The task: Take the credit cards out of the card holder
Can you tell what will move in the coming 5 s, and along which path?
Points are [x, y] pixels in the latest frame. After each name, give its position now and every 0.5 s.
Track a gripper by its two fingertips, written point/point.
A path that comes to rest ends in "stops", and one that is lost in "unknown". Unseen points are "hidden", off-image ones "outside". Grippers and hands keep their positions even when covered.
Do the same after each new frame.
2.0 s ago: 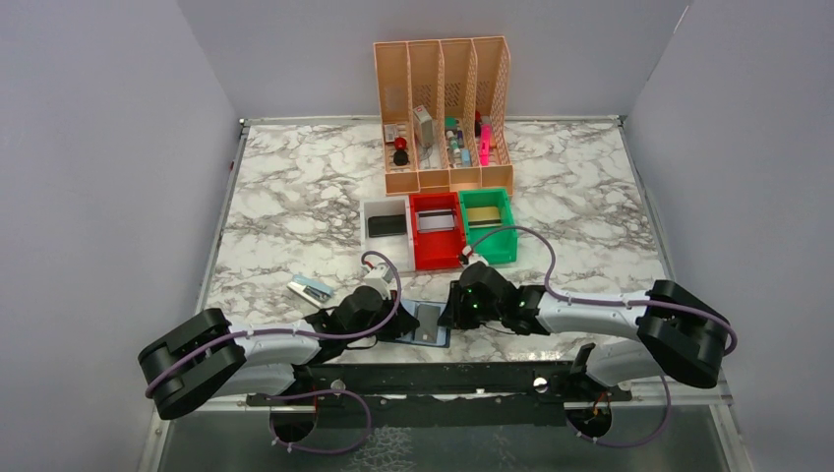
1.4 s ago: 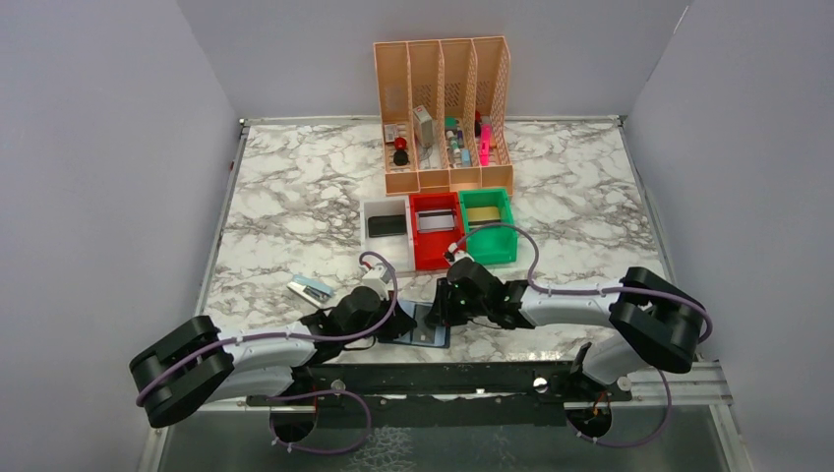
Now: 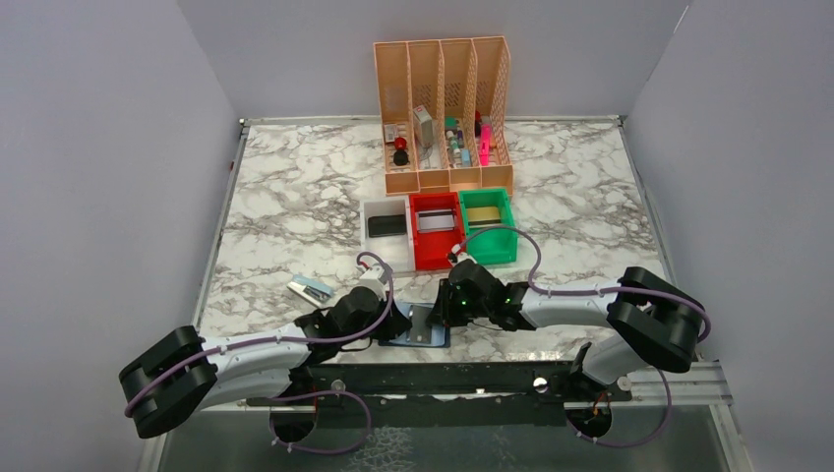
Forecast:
blue card holder: [414, 323] [414, 325] [414, 325] [414, 325] [414, 324] [416, 323] [418, 321] [419, 320] [429, 314] stops
black credit card: [421, 325] [417, 323] [414, 323] [412, 323] [411, 323] [406, 319] [403, 316] [404, 314] [402, 313] [409, 307] [419, 300]
robot's left gripper: [411, 322]/[411, 322] [405, 321]/[405, 321] [403, 320]/[403, 320] [404, 322]/[407, 322] [407, 322]/[407, 322] [401, 316]/[401, 316] [398, 316]/[398, 316] [401, 313]/[401, 313] [399, 313]/[399, 313] [405, 302]/[405, 302] [414, 299]/[414, 299]
robot's right gripper: [428, 320]/[432, 320] [428, 320]/[431, 320] [425, 319]/[430, 318] [418, 322]/[424, 321] [418, 321]/[424, 321] [422, 320]/[428, 320] [429, 317]/[437, 317] [418, 326]/[425, 325] [431, 310]/[438, 309] [435, 302]/[447, 300] [436, 307]/[447, 306]

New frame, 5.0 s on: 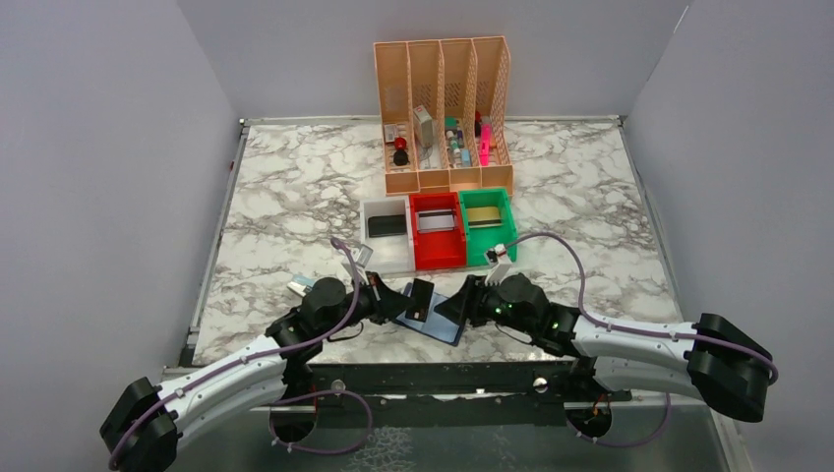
black credit card: [420, 300] [423, 301] [426, 300] [425, 298] [426, 298] [422, 281] [406, 245] [389, 227] hidden hidden hidden
robot's left gripper: [414, 299]/[414, 299] [418, 301]/[418, 301] [417, 298]/[417, 298] [417, 296]/[417, 296] [417, 296]/[418, 296] [392, 287]/[412, 291] [345, 284]/[376, 276] [330, 283]/[359, 270] stops
robot's right gripper: [436, 307]/[448, 306] [429, 305]/[435, 304] [433, 305]/[434, 304] [432, 304]/[433, 303] [432, 303]/[432, 303] [432, 289]/[432, 289] [410, 247]/[410, 247] [395, 221]/[395, 221] [398, 219]/[398, 219] [396, 223]/[399, 220] [392, 226]/[401, 215]

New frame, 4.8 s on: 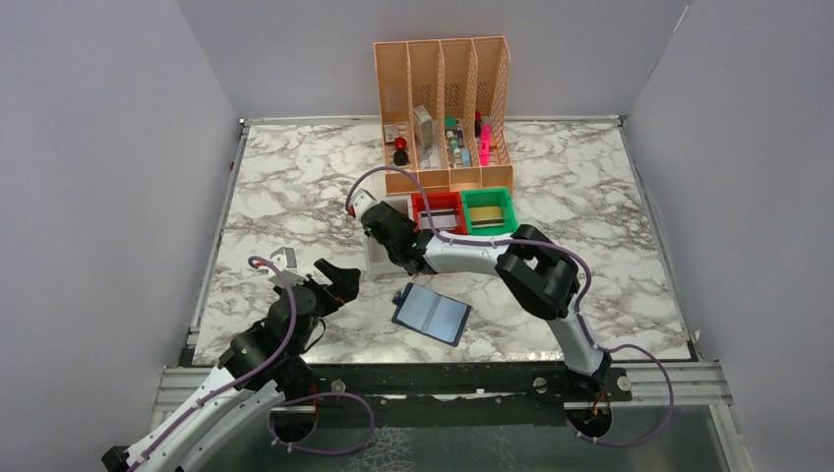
robot's left gripper: [327, 283]/[356, 269] [328, 284]/[357, 270] [341, 282]/[371, 274] [392, 296]/[416, 301] [402, 308]/[420, 313] [403, 319]/[410, 321] [406, 322]/[411, 323] [408, 322]/[412, 324] [408, 322]/[412, 323] [411, 317]/[420, 320] [397, 304]/[418, 310]
robot's right gripper: [393, 225]/[400, 217] [390, 227]/[401, 215] [414, 236]/[430, 229] [450, 312]/[462, 313] [445, 319]/[455, 321] [447, 318]/[457, 321] [445, 319]/[447, 319] [429, 309]/[434, 310] [418, 307]/[424, 307] [449, 301]/[457, 301] [463, 270]/[482, 271]

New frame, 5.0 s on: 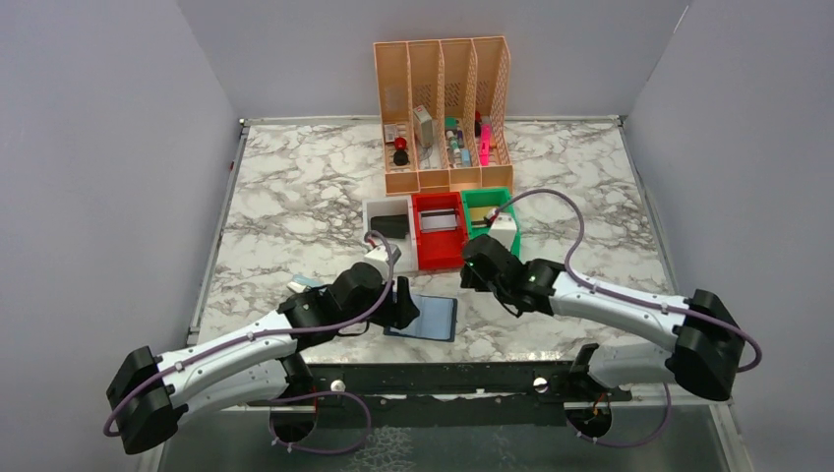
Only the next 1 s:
robot's left gripper: [397, 304]/[418, 311] [359, 257]/[398, 260] [311, 247]/[351, 239]
robot's right gripper: [463, 271]/[482, 272] [483, 231]/[511, 231] [497, 249]/[525, 249]

